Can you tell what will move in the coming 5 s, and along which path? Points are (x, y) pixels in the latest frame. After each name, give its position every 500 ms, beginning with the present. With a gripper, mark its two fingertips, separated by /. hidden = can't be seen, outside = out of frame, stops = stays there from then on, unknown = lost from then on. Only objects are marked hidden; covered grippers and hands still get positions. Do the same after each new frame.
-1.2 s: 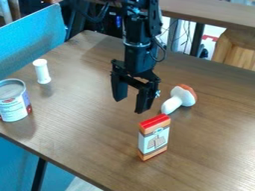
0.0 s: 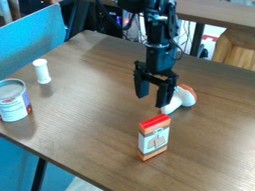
white toy mushroom with orange cap: (180, 98) (181, 99) (182, 100) (180, 105) (169, 98) (131, 84) (104, 82) (89, 86) (83, 88) (78, 90) (75, 91)
black robot gripper: (142, 96)/(163, 106) (154, 101)/(172, 110) (166, 107)/(181, 114) (163, 113)/(174, 119) (151, 105)/(163, 112) (115, 91)/(126, 96) (88, 88)/(99, 93) (74, 92)/(85, 96) (73, 89)/(88, 94) (72, 84)/(94, 90) (72, 81)/(97, 87)

